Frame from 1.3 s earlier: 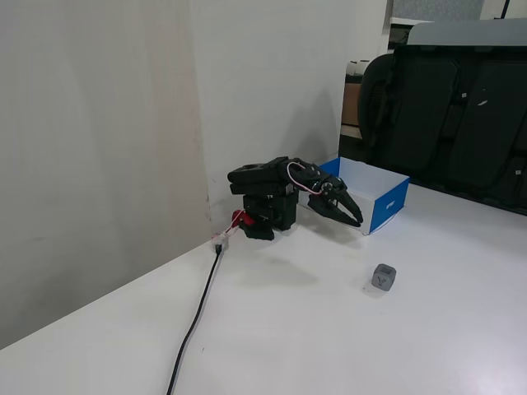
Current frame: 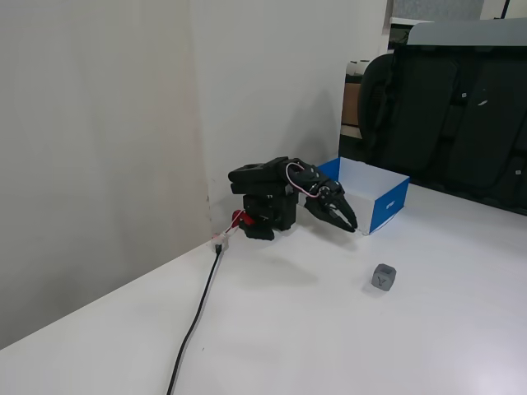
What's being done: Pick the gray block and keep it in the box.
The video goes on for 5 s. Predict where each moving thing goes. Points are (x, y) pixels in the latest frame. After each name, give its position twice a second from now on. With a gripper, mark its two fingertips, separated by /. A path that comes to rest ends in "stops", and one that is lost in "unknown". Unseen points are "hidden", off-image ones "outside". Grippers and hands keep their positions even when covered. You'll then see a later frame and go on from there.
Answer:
gray block: (384, 277) (384, 277) (384, 277) (384, 277) (381, 275) (378, 235) (376, 186) (369, 151) (369, 181) (372, 205) (372, 205)
black robot gripper: (353, 231)/(357, 227) (356, 227)/(365, 221) (357, 233)/(373, 230) (365, 256)/(396, 258) (369, 270)/(393, 275) (369, 236)/(388, 235) (368, 191)/(383, 181) (364, 159)/(376, 145) (363, 160)/(376, 146) (367, 172)/(374, 163) (355, 201)/(358, 196)

